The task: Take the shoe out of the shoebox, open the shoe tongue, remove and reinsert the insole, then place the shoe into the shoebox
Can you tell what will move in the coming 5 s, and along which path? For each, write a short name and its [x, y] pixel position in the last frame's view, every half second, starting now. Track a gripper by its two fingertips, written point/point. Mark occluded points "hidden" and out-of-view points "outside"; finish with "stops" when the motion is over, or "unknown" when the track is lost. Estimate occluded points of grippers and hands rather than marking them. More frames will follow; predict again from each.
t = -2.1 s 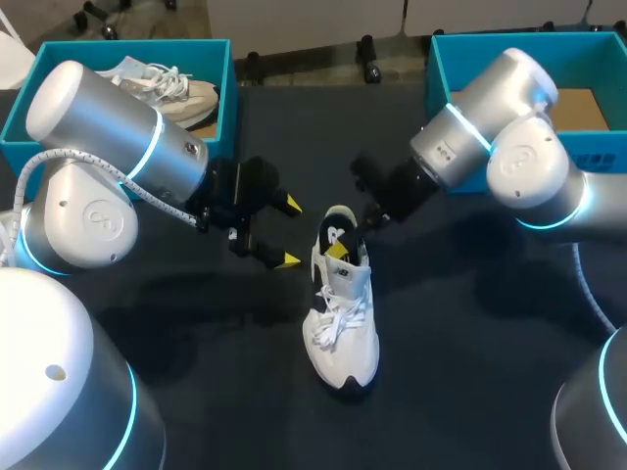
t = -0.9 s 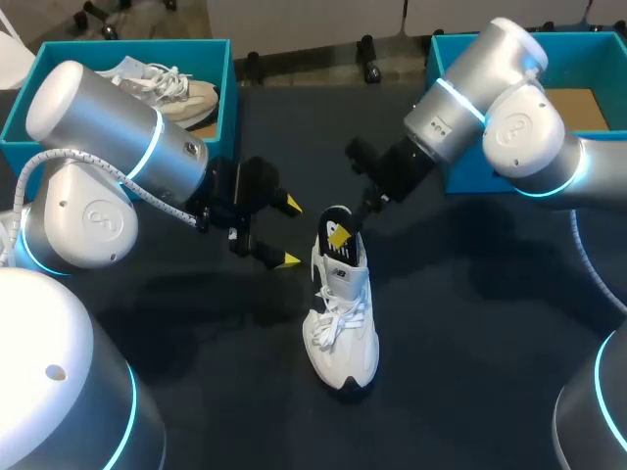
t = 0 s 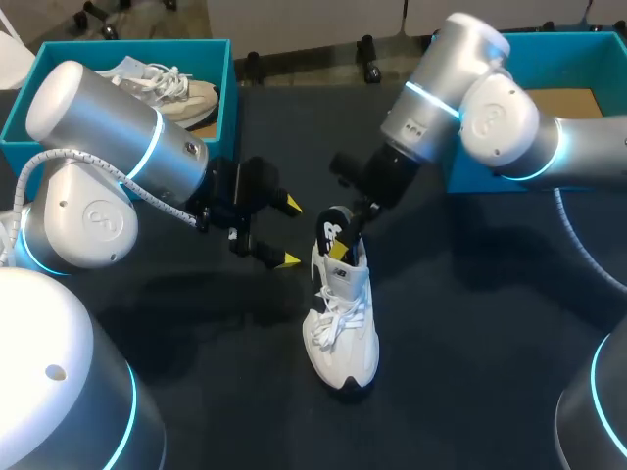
robot's right gripper: [333, 261]/[337, 259] [336, 271]/[337, 271] [333, 278]/[335, 277] [330, 262]/[335, 258] [327, 249]/[333, 243] [325, 240]/[325, 239] [317, 240]/[318, 239] [314, 227]/[318, 221] [315, 198]/[322, 189] [344, 179]/[346, 177] [342, 173]/[342, 173]

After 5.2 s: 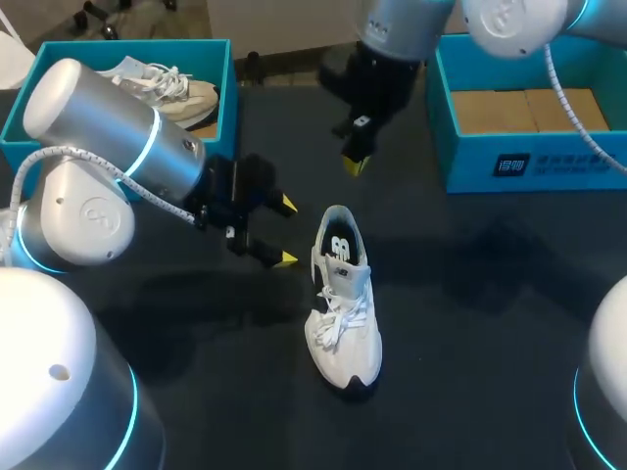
robot's left gripper: [292, 216]/[293, 260] [258, 199]/[260, 238] [231, 188]/[229, 227] [217, 177]/[214, 216] stops
robot's right gripper: [352, 173]/[352, 173] [359, 195]/[359, 195] [351, 227]/[351, 227] [347, 237]/[347, 237] [347, 235]/[347, 235] [343, 247]/[343, 247] [347, 260]/[347, 260] [345, 268]/[345, 268] [345, 275]/[345, 275] [347, 252]/[347, 252] [350, 261]/[350, 261]

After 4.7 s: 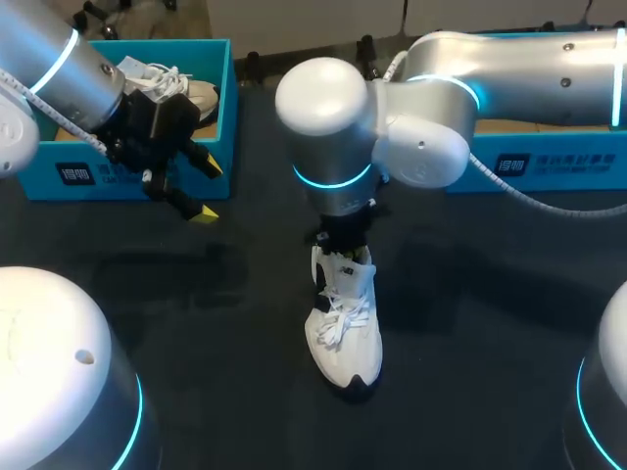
robot's right gripper: [353, 254]/[353, 254] [346, 262]/[346, 262] [335, 262]/[335, 262] [332, 258]/[332, 258] [346, 258]/[346, 258] [346, 270]/[346, 270] [341, 245]/[341, 245] [342, 254]/[342, 254] [348, 253]/[348, 253] [356, 253]/[356, 253] [349, 258]/[349, 258]

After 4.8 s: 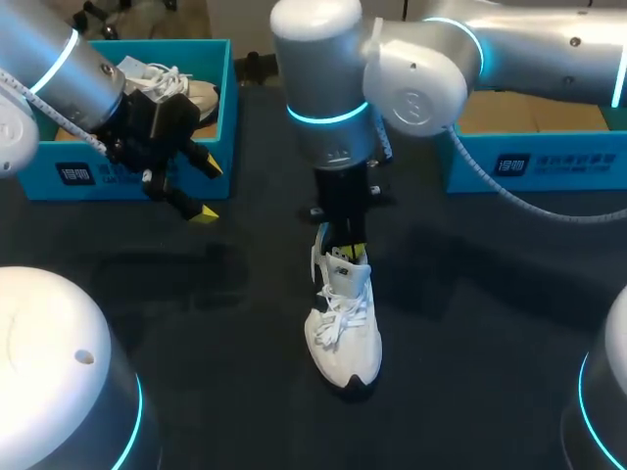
robot's right gripper: [354, 256]/[354, 256] [344, 264]/[344, 264] [335, 269]/[355, 266] [322, 275]/[373, 269] [328, 278]/[380, 270] [333, 276]/[387, 267] [332, 287]/[390, 281] [329, 309]/[391, 306] [338, 307]/[367, 305] [338, 289]/[360, 286] [337, 276]/[357, 273]

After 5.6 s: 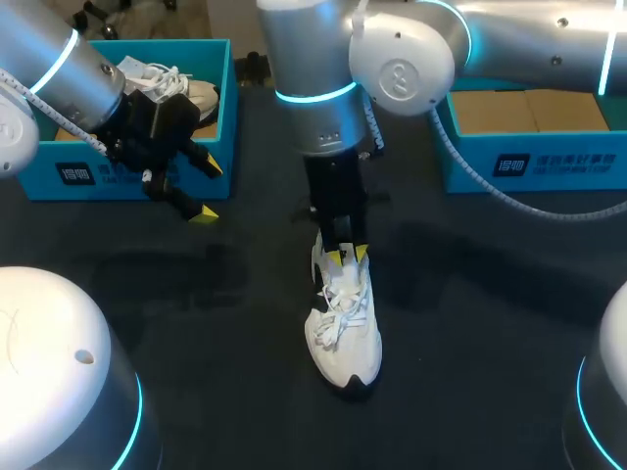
robot's right gripper: [342, 264]/[355, 261] [340, 256]/[358, 252] [342, 262]/[358, 258] [337, 233]/[356, 223] [325, 213]/[340, 194] [320, 229]/[340, 182] [328, 225]/[339, 177] [335, 231]/[334, 187] [336, 242]/[332, 199] [342, 237]/[340, 204] [343, 236]/[342, 220]

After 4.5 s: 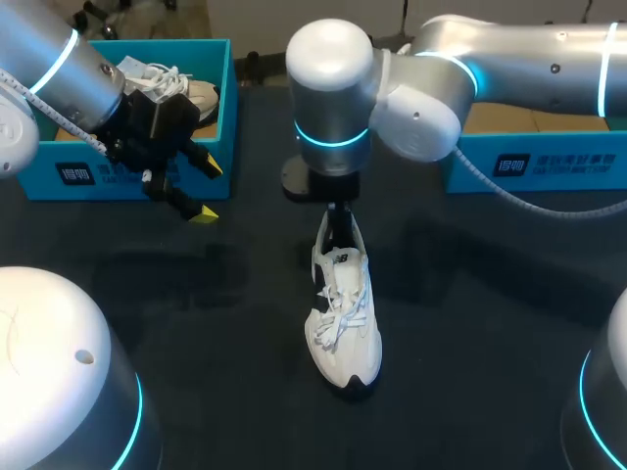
white sneaker: [343, 305] [343, 305] [348, 297] [366, 266] [374, 224] [374, 200] [374, 176] [410, 157] [445, 138] [498, 121] [545, 110]
black insole with white logo: [343, 307] [343, 307] [348, 301] [362, 279] hidden hidden hidden hidden hidden hidden hidden
robot's right gripper: [342, 237]/[340, 204] [343, 236]/[342, 220] [344, 227]/[344, 220] [344, 192]/[342, 186] [343, 144]/[341, 137] [359, 98]/[358, 91] [359, 99]/[359, 92] [361, 100]/[361, 93] [395, 77]/[393, 71] [456, 57]/[454, 51] [502, 47]/[500, 41]

